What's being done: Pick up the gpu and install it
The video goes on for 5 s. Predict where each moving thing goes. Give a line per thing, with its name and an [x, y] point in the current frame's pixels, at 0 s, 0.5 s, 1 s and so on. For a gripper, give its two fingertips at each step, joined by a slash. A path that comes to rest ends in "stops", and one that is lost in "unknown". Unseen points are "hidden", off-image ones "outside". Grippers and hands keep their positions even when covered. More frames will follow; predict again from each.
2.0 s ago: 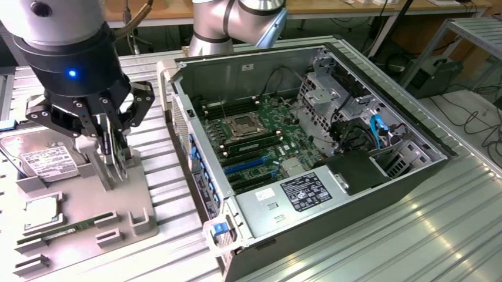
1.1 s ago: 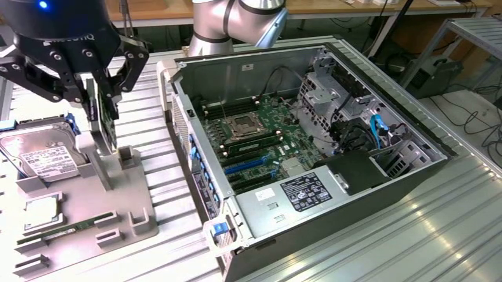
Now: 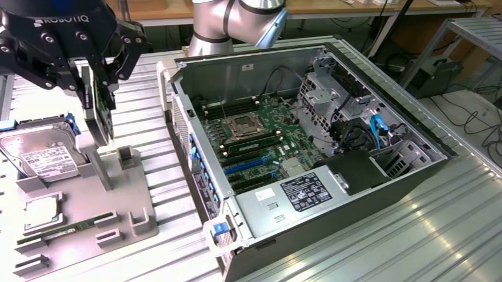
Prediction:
graphics card with fan: [97, 102] [95, 95] [94, 91] [93, 86] [96, 85] [100, 85] [104, 84] [110, 83] [116, 82] [122, 81] [128, 80]
gripper: [110, 106]/[94, 109] [108, 100]/[91, 102] [106, 94]/[88, 97] [105, 91]/[87, 94] [105, 91]/[88, 94] [110, 90]/[92, 93] [116, 90]/[98, 92] [121, 89]/[104, 91] [126, 88]/[110, 90] [132, 87]/[115, 90] [138, 86]/[122, 88]

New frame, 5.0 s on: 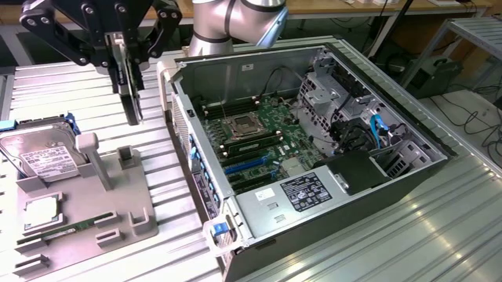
graphics card with fan: [128, 80] [134, 79] [141, 77] [148, 76] [154, 75] [160, 74] [164, 73] [169, 72] [174, 72] [179, 71] [184, 70]
gripper: [138, 86]/[122, 88] [144, 85]/[128, 88] [151, 84]/[136, 86] [158, 83]/[142, 85] [163, 82]/[147, 85] [168, 82]/[153, 84] [172, 81]/[157, 83] [177, 80]/[162, 82] [181, 80]/[167, 82] [185, 79]/[171, 81] [189, 79]/[175, 80]

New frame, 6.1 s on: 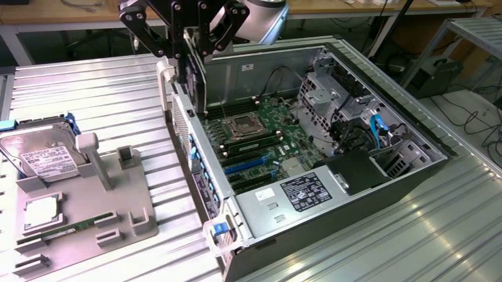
graphics card with fan: [194, 69] [199, 68] [204, 67] [209, 66] [214, 65] [219, 64] [225, 64] [229, 63] [234, 63] [238, 62] [242, 62]
gripper: [199, 77]/[185, 79] [203, 76]/[189, 78] [209, 76]/[195, 77] [213, 75]/[200, 77] [219, 74]/[206, 76] [225, 73]/[212, 75] [230, 72]/[217, 74] [234, 72]/[222, 73] [238, 71]/[226, 73] [241, 71]/[229, 72] [246, 70]/[234, 72]

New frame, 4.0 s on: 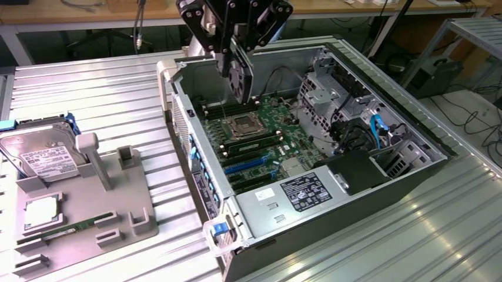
graphics card with fan: [234, 63] [238, 62] [242, 62] [246, 61] [251, 60] [255, 60] [260, 59] [264, 58] [268, 58] [273, 57] [277, 57]
gripper: [238, 71]/[226, 73] [241, 71]/[229, 72] [246, 70]/[234, 72] [250, 69]/[238, 71] [255, 69]/[243, 70] [260, 68]/[248, 69] [264, 67]/[253, 69] [269, 66]/[258, 68] [273, 66]/[262, 67] [277, 65]/[266, 67] [281, 65]/[271, 66]

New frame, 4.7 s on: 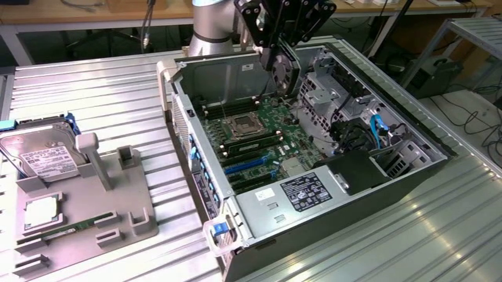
graphics card with fan: [275, 57] [278, 57] [282, 56] [286, 55] [290, 54] [296, 54] [301, 53] [304, 53] stops
gripper: [279, 65]/[268, 66] [283, 64]/[272, 66] [287, 64]/[277, 65] [291, 63]/[281, 65] [296, 62]/[286, 64] [301, 62]/[290, 63] [306, 61]/[296, 62] [311, 60]/[301, 62] stops

